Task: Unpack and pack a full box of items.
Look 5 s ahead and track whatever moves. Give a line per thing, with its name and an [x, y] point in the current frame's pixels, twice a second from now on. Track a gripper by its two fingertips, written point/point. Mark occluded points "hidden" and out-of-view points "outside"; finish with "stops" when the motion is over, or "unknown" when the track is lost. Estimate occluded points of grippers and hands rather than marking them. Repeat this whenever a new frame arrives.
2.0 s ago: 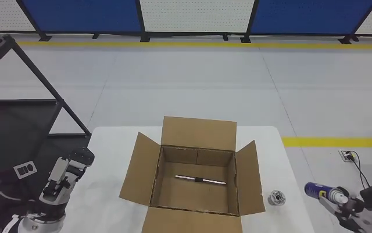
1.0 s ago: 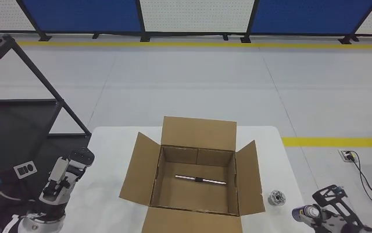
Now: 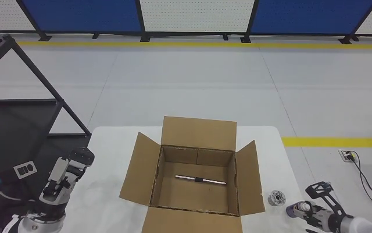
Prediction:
robot's left gripper: [87, 149]/[62, 161] [87, 149]/[62, 161] [87, 149]/[62, 161] [87, 149]/[62, 161] [87, 149]/[62, 161] [87, 149]/[62, 161] [87, 149]/[62, 161] [87, 149]/[62, 161] [87, 149]/[62, 161] [87, 150]/[61, 161] [60, 155]/[23, 168]
robot's right gripper: [295, 211]/[304, 207] [293, 214]/[303, 210] [292, 216]/[320, 204] [291, 219]/[320, 182] [287, 214]/[314, 174] [287, 214]/[314, 174] [291, 213]/[314, 160] [251, 203]/[264, 145] [206, 217]/[223, 161] [200, 211]/[219, 159] [185, 188]/[203, 145]

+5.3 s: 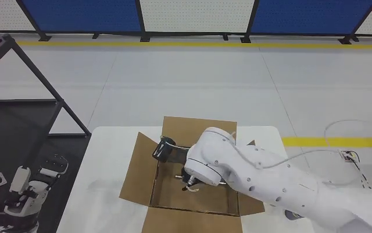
metal rod with black band: [201, 180] [201, 180] [201, 180] [201, 180] [201, 180] [201, 180] [200, 174] [198, 167] [197, 159] [199, 165] [200, 170]
robot's right gripper: [180, 184]/[199, 147] [181, 184]/[201, 148] [191, 189]/[203, 156] [193, 191]/[204, 161] [195, 186]/[199, 171] [197, 187]/[200, 174] [198, 185]/[200, 179] [195, 175]/[195, 174] [188, 159]/[188, 158] [194, 168]/[194, 167] [199, 170]/[200, 168]

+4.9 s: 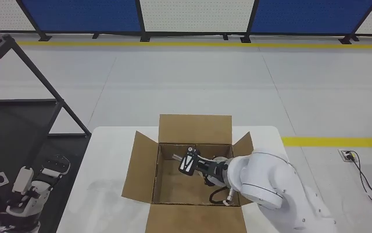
metal rod with black band: [201, 170] [209, 163] [249, 154] [289, 148] [288, 147] [280, 159] [259, 175] [247, 177] [240, 176] [250, 167] [259, 163]
open cardboard box: [194, 176] [194, 176] [194, 176] [194, 176] [194, 176] [194, 176] [193, 176] [189, 176] [185, 175] stops
robot's right gripper: [200, 169]/[200, 168] [196, 167]/[197, 165] [254, 151]/[254, 150] [285, 150]/[285, 149] [288, 140]/[289, 140] [279, 159]/[280, 159] [256, 172]/[256, 172] [241, 176]/[242, 176] [234, 176]/[234, 176] [251, 163]/[252, 163] [258, 160]/[259, 161]

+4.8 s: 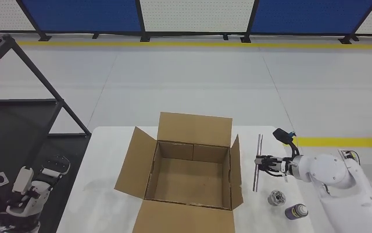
metal rod with black band: [257, 163] [260, 163] [268, 169] [268, 175] [265, 179] stops
robot's right gripper: [256, 161]/[256, 161] [258, 160]/[259, 161] [271, 165]/[272, 165] [267, 173]/[268, 174] [263, 176]/[266, 177] [256, 171]/[273, 177] [263, 155]/[289, 169] [259, 167]/[283, 170] [245, 170]/[271, 171] [232, 178]/[262, 174] [248, 178]/[280, 179]

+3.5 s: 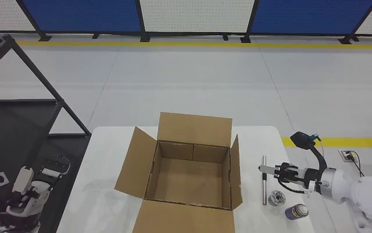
robot's right gripper: [259, 167]/[283, 170] [245, 170]/[271, 171] [232, 178]/[262, 174] [248, 178]/[280, 179] [259, 177]/[292, 179] [269, 160]/[297, 167] [276, 155]/[302, 166] stops

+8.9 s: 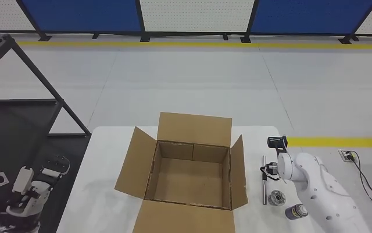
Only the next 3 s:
robot's right gripper: [259, 168]/[295, 170] [259, 171]/[294, 172] [259, 174]/[290, 177] [263, 175]/[278, 176] [261, 176]/[273, 177] [260, 176]/[271, 176] [259, 176]/[269, 177]

